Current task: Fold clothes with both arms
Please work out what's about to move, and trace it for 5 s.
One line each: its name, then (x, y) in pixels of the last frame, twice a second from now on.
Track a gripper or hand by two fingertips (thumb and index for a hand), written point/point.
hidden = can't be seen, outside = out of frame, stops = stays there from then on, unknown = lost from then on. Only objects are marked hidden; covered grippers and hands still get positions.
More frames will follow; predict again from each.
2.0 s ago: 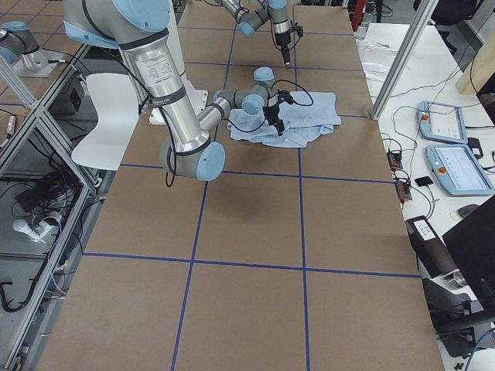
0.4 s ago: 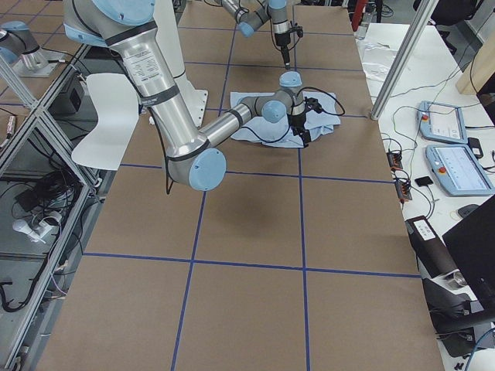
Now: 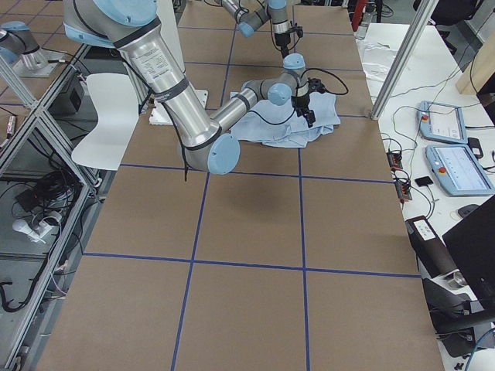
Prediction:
robot's left gripper: (286, 65)/(287, 71) (285, 65)/(287, 71) (285, 65)/(287, 71) (285, 65)/(287, 71) (285, 66)/(287, 72) (284, 67)/(286, 73) (265, 76)/(268, 81) (243, 86)/(246, 90) (231, 91)/(234, 97) stops
robot's right gripper: (299, 117)/(310, 127) (295, 114)/(305, 122) (290, 122)/(300, 130) (293, 129)/(303, 137) (305, 140)/(316, 149) (308, 136)/(319, 146) (288, 129)/(297, 143) (275, 125)/(279, 141) (271, 121)/(274, 137) stops

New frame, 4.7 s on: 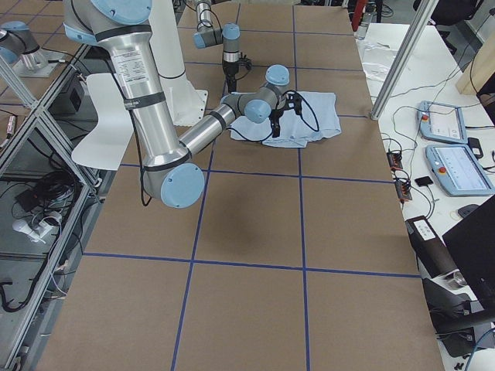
robot's right gripper: (271, 120)/(274, 137) (271, 120)/(274, 137) (270, 121)/(273, 137) (263, 116)/(262, 132) (247, 111)/(241, 125) (239, 117)/(230, 129) (240, 119)/(231, 130) (238, 123)/(228, 133) (236, 124)/(227, 134) (234, 127)/(228, 134) (233, 128)/(229, 133)

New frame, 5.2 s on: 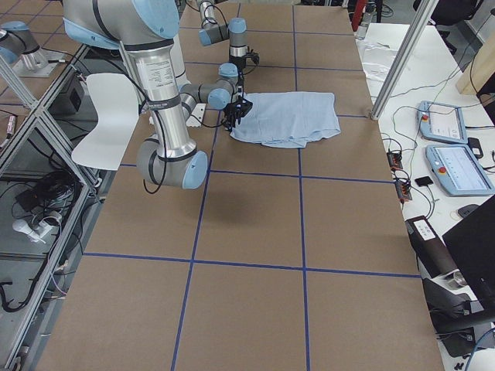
light blue shirt: (285, 118) (283, 118) (276, 117) (268, 116) (254, 115) (254, 116) (259, 116) (263, 117) (265, 117) stops
robot's left gripper: (239, 93)/(239, 93) (239, 93)/(239, 93) (237, 89)/(237, 89) (225, 79)/(225, 79) (210, 66)/(210, 66) (224, 63)/(224, 63) (253, 74)/(253, 75) (272, 82)/(272, 82) (283, 89)/(283, 89) (287, 88)/(287, 88) (287, 86)/(289, 88)
robot's right gripper: (233, 128)/(230, 132) (233, 127)/(232, 128) (233, 119)/(232, 119) (219, 107)/(219, 108) (206, 92)/(206, 93) (228, 95)/(227, 95) (249, 103)/(249, 103) (264, 109)/(264, 110) (275, 113)/(275, 113) (283, 115)/(283, 116) (288, 114)/(285, 119)

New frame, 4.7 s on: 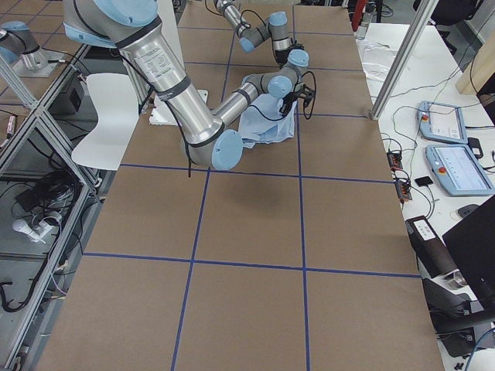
clear water bottle: (365, 22) (365, 22) (365, 22) (365, 22) (365, 22) (365, 22) (365, 22) (365, 22) (367, 22) (372, 24) (409, 21)
human hand: outside outside outside outside outside outside outside outside (379, 7)/(370, 8) (385, 11)/(376, 13) (417, 12)/(409, 16)
robot's left gripper: (287, 88)/(287, 88) (288, 84)/(291, 86) (293, 71)/(297, 75) (300, 42)/(301, 47) (303, 9)/(300, 17) outside outside outside outside outside outside
robot's right gripper: (284, 116)/(284, 116) (291, 112)/(286, 120) (300, 106)/(293, 120) (314, 135)/(313, 151) (321, 173)/(327, 191) (306, 212)/(315, 235) (293, 233)/(300, 259) (284, 245)/(289, 272) (281, 241)/(283, 268) (279, 240)/(280, 267) (272, 237)/(271, 264)

